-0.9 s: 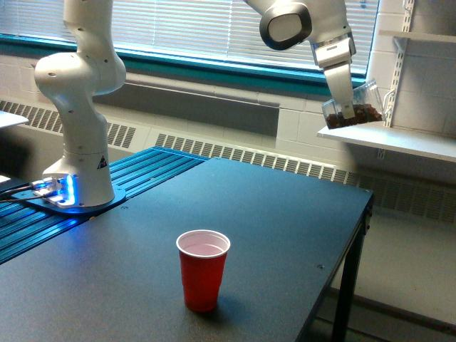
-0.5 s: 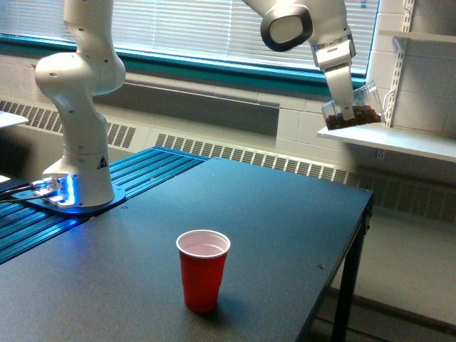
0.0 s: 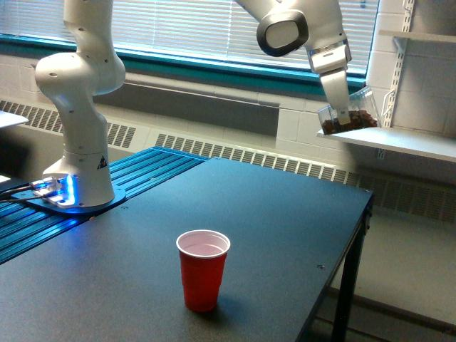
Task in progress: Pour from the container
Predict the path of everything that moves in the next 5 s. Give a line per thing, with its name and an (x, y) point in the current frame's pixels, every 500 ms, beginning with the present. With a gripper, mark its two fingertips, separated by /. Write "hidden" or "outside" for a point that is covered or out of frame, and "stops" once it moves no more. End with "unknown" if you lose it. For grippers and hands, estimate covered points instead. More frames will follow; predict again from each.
clear plastic container: (349, 112) (336, 120) (317, 130) (285, 142) (247, 156) (216, 169) (188, 182) (171, 195) (168, 204) (172, 207) (181, 209)
pile of brown almonds: (350, 123) (336, 131) (316, 141) (282, 155) (243, 169) (213, 181) (186, 192) (169, 205) (166, 213) (172, 217) (182, 218)
gripper: (343, 119)/(343, 118) (334, 125)/(334, 124) (312, 137)/(313, 136) (280, 150)/(282, 149) (243, 162)/(245, 161) (211, 174)/(213, 174) (185, 183)/(188, 182) (165, 195)/(169, 194) (162, 203)/(165, 203) (166, 205)/(169, 205) (174, 206)/(177, 206)

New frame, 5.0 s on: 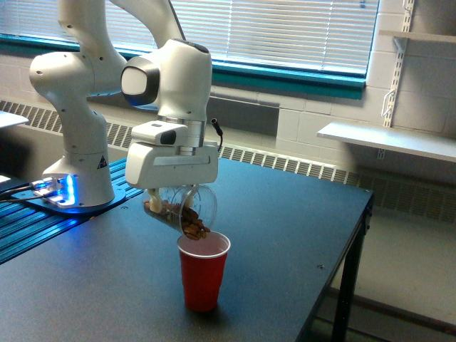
clear plastic container: (181, 209) (182, 208) (179, 208) (177, 207) (177, 206) (178, 204) (179, 203) (178, 203) (176, 203) stops
pile of brown almonds: (182, 218) (182, 219) (178, 219) (175, 219) (175, 218) (177, 216) (179, 216) (181, 218) (180, 222) (186, 227) hidden
gripper: (174, 206)/(177, 206) (175, 205)/(178, 205) (174, 205)/(177, 205) (172, 205)/(174, 204) (172, 203)/(174, 203) (173, 201)/(176, 201) (173, 200)/(176, 200) (174, 199)/(176, 200) (171, 199)/(174, 200) (170, 198)/(172, 198) (169, 197)/(171, 197)

